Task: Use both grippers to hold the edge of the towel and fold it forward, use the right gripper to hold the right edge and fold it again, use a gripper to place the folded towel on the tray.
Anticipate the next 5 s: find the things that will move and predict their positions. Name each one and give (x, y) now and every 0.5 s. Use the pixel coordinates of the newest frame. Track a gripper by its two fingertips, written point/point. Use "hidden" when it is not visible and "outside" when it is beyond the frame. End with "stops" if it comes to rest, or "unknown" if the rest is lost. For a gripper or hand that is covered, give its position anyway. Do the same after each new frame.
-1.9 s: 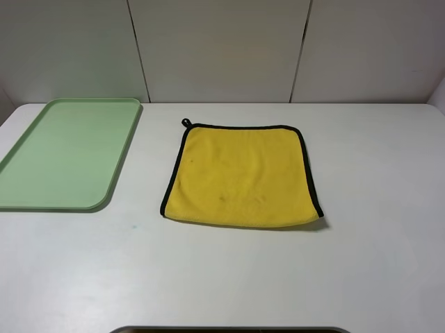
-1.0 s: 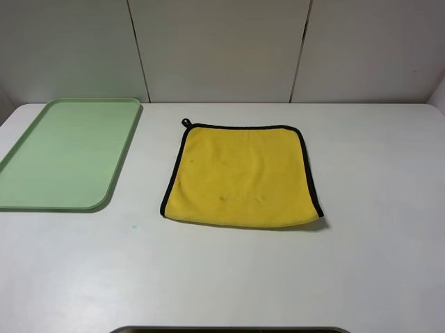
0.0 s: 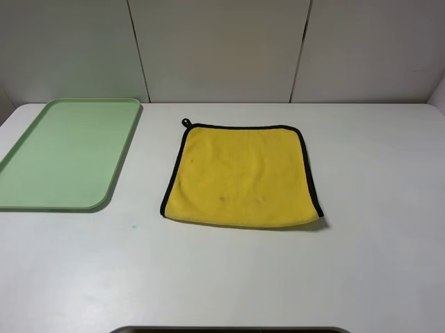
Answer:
left gripper: outside outside outside outside (0, 173)/(19, 251) (37, 172)/(49, 245) (73, 171)/(78, 238) (110, 169)/(108, 232) (138, 170)/(131, 227) (161, 172)/(147, 227) (175, 174)/(158, 229)
right gripper: outside outside outside (444, 146)/(412, 218) (408, 157)/(391, 238) (386, 161)/(372, 236) (365, 165)/(354, 233) (343, 170)/(336, 231) (339, 173)/(333, 234) stops

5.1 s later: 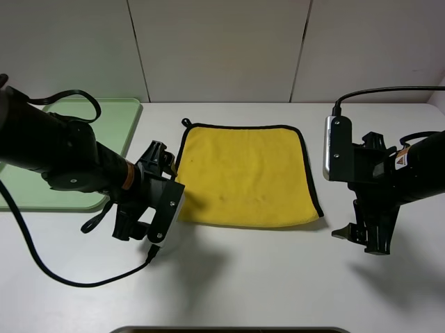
left gripper: (178, 175)/(160, 230) (185, 173)/(167, 226) (187, 172)/(169, 225) (188, 172)/(170, 225) (188, 172)/(170, 225) (188, 172)/(170, 225) (186, 178)/(170, 223) (177, 197)/(172, 212) (175, 203)/(172, 207) (174, 203)/(172, 207) (174, 199)/(172, 203)
right gripper: (338, 174)/(332, 234) (337, 174)/(332, 234) (321, 179)/(316, 237) (302, 186)/(300, 241) (294, 189)/(292, 241) (302, 183)/(296, 231) (305, 182)/(298, 229) (304, 206)/(301, 222) (304, 214)/(303, 219) (304, 212)/(304, 216) (308, 207)/(308, 212)

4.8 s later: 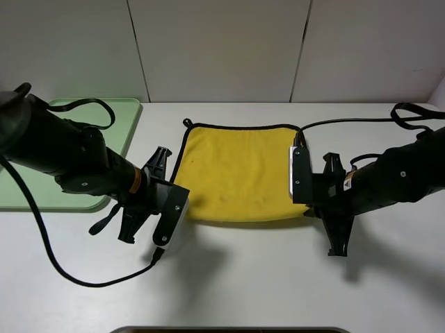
yellow towel with black trim: (242, 174) (245, 174) (249, 175) (257, 185) (266, 196) (261, 202) (253, 206) stops
left gripper: (174, 202)/(172, 206) (174, 192)/(172, 196) (174, 182)/(172, 187) (174, 182)/(172, 187) (173, 182)/(172, 187) (173, 177)/(172, 181) (174, 169)/(172, 174) (179, 166)/(177, 170) (188, 165)/(187, 170) (196, 164)/(195, 170) (199, 155)/(194, 181)
right gripper: (305, 210)/(304, 214) (316, 202)/(316, 206) (328, 193)/(327, 197) (342, 193)/(341, 197) (356, 193)/(354, 198) (347, 192)/(345, 197) (329, 192)/(328, 196) (321, 190)/(319, 194) (320, 188)/(319, 192) (320, 184)/(317, 191) (321, 173)/(311, 197)

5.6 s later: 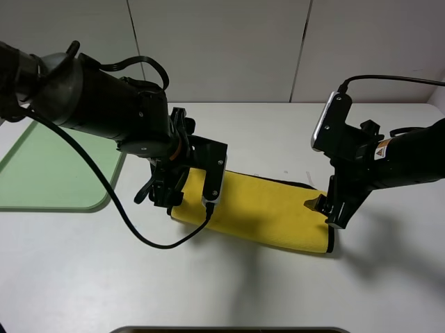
left gripper: (201, 146)/(193, 192) (201, 144)/(193, 194) (206, 142)/(198, 192) (207, 142)/(199, 192) (207, 142)/(199, 192) (207, 142)/(199, 192) (207, 142)/(199, 192) (207, 142)/(199, 192) (211, 141)/(203, 192) (212, 141)/(204, 193) (200, 149)/(209, 199)
right gripper: (322, 160)/(304, 203) (322, 160)/(303, 203) (322, 160)/(303, 203) (328, 157)/(298, 193) (363, 147)/(323, 168) (442, 196)/(391, 222) (444, 214)/(440, 245) outside outside outside outside

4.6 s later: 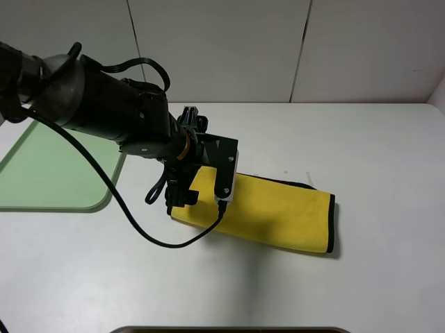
yellow towel with black trim: (253, 208) (253, 208) (253, 208) (253, 208) (251, 208) (247, 207) (238, 206) (220, 202) (187, 196) (174, 195) (186, 196)
left gripper: (212, 142)/(204, 193) (194, 153)/(211, 200) (168, 173)/(210, 189) (162, 186)/(205, 199) (168, 191)/(196, 199) (181, 191)/(186, 193) (175, 190)/(180, 191) (161, 185)/(166, 186) (132, 174)/(137, 175) (124, 170)/(129, 171) (156, 170)/(160, 172)

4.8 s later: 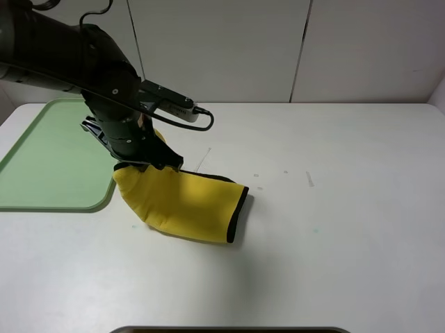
yellow towel with black trim: (179, 195) (196, 198) (207, 202) (208, 206) stops
left gripper: (140, 168)/(145, 169) (179, 174)/(184, 176) (201, 180)/(206, 183) (186, 176)/(221, 199) (180, 173)/(227, 204) (179, 173)/(226, 204) (174, 169)/(227, 203) (168, 165)/(228, 202) (97, 163)/(163, 201) (16, 188)/(85, 228) outside

